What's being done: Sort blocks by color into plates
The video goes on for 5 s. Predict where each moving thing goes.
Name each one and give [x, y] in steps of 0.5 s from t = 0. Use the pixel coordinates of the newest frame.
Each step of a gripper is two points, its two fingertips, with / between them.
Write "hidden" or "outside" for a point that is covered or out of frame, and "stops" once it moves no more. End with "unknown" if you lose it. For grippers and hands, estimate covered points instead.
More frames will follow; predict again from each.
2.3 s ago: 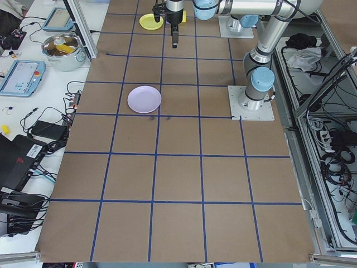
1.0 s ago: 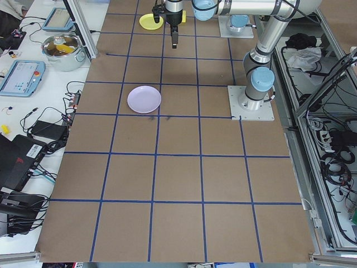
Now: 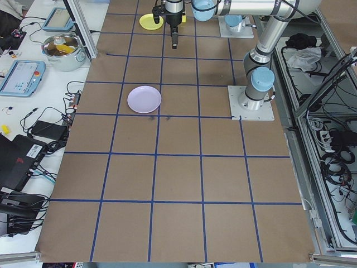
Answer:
yellow block: [182, 17] [182, 17] hidden hidden [160, 9] [152, 16] [151, 19] stops
left gripper: [182, 18]/[182, 14] [182, 18]/[182, 14] [180, 16]/[180, 12] [176, 11]/[176, 7] [159, 11]/[159, 7] [152, 17]/[152, 13] [152, 16]/[152, 12] [154, 15]/[154, 10] [153, 8]/[153, 4] [155, 5]/[155, 1] outside

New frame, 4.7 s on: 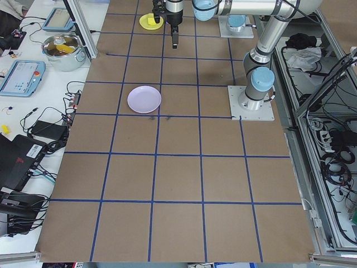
purple block: hidden hidden hidden hidden hidden [179, 63] [177, 66] [176, 70] stops
right gripper: [175, 48]/[175, 42] [175, 48]/[175, 43] [175, 49]/[175, 43] [175, 49]/[175, 43] [175, 49]/[175, 43] [175, 49]/[175, 44] [175, 49]/[176, 44] [176, 49]/[178, 44] [179, 56]/[181, 51] [182, 63]/[183, 58] [179, 69]/[180, 63]
left gripper: [156, 5]/[156, 1] outside outside outside outside [181, 64]/[179, 58] outside outside outside outside outside

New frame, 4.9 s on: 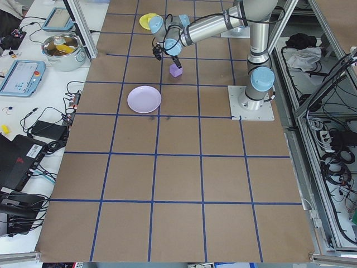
purple block: [176, 70] [176, 70] [176, 69] [175, 68] [170, 64] [156, 67] [147, 88] [145, 96] stops
right gripper: [180, 68]/[181, 63] [178, 72]/[179, 66] [176, 74]/[177, 67] [174, 74]/[176, 66] [169, 69]/[170, 62] [153, 72]/[155, 65] [144, 93]/[146, 85] [143, 101]/[145, 93] [148, 81]/[149, 74] [153, 58]/[154, 51] [160, 43]/[161, 37]

